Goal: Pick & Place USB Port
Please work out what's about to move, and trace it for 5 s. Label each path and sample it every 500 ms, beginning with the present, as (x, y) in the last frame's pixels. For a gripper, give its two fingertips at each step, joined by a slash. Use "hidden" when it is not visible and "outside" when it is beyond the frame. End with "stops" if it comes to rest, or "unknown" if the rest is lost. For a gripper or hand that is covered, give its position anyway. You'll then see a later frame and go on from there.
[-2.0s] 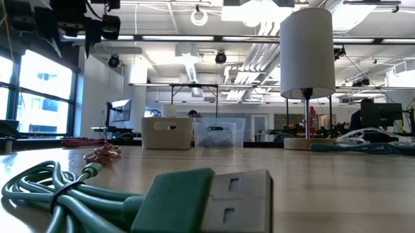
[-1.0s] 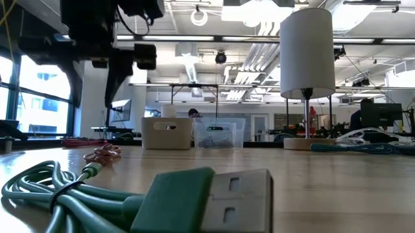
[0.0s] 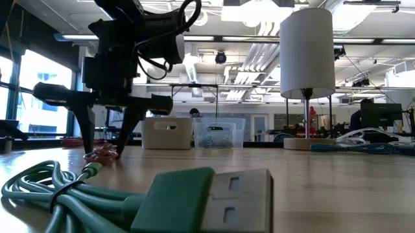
pink coiled USB cable: (102, 155) (112, 147) (149, 85) (143, 3) (151, 14) (163, 65) (166, 85) (164, 93) hidden hidden hidden
robot's left gripper: (110, 169)/(85, 167) (104, 164)/(102, 164) (156, 90)/(155, 90) (153, 1)/(153, 1) (152, 17)/(153, 17) (164, 66)/(164, 66) (167, 85)/(168, 85) (165, 95)/(166, 95) (162, 96)/(166, 94) (173, 92)/(177, 90) (182, 34)/(182, 31)

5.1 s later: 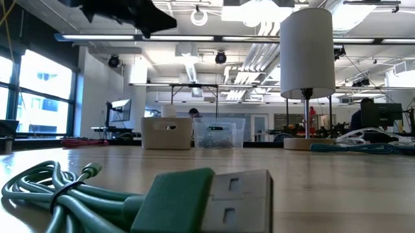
robot's left gripper: (176, 26)/(176, 23) (132, 15)/(129, 11) (116, 7)/(112, 3) (114, 10)/(109, 7) (109, 13)/(103, 10) (108, 14)/(101, 11) (108, 15)/(102, 11) (108, 15)/(102, 12) (109, 17)/(103, 14) (109, 17)/(103, 14) (112, 29)/(108, 27)

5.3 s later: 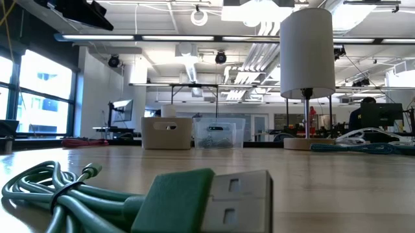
red coiled USB cable: hidden hidden (294, 6) hidden hidden hidden hidden hidden (190, 1) hidden (171, 9)
robot's left gripper: (111, 29)/(107, 27) (111, 28)/(107, 25) outside outside outside outside outside outside outside outside outside

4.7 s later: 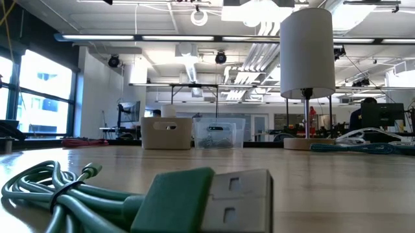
red coiled USB cable: hidden (171, 9) (153, 43) (149, 67) (153, 83) (157, 107) (159, 116) hidden hidden hidden hidden
robot's left gripper: outside outside (153, 44)/(153, 45) (154, 66)/(153, 67) (156, 87)/(154, 87) (158, 108)/(156, 109) (161, 119)/(159, 119) (162, 119)/(155, 120) (148, 105)/(141, 105) (160, 19)/(154, 20) outside

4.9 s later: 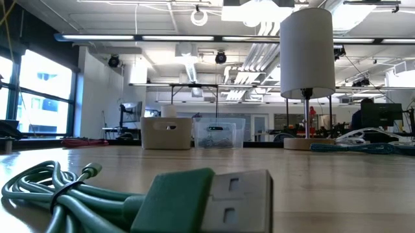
robot's left gripper: outside (104, 14)/(102, 9) (86, 21)/(86, 16) (91, 33)/(91, 32) (75, 64)/(76, 65) (84, 94)/(88, 97) (81, 107)/(86, 110) (81, 116)/(88, 118) (83, 125)/(92, 128) (76, 131)/(87, 135) (83, 132)/(95, 136)

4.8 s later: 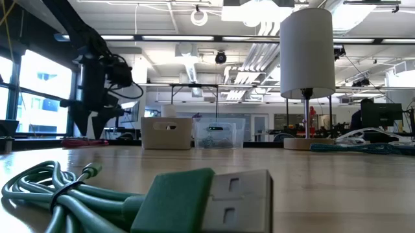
dark red coiled USB cable: (85, 142) (85, 142) (84, 142) (85, 142) (90, 137) (94, 101) (99, 31) hidden hidden hidden hidden
robot's left gripper: (83, 132)/(95, 136) (80, 132)/(92, 136) (70, 144)/(83, 147) (73, 149)/(79, 150) (77, 148)/(78, 148) (97, 110)/(97, 110) (116, 12)/(116, 12) outside outside outside outside

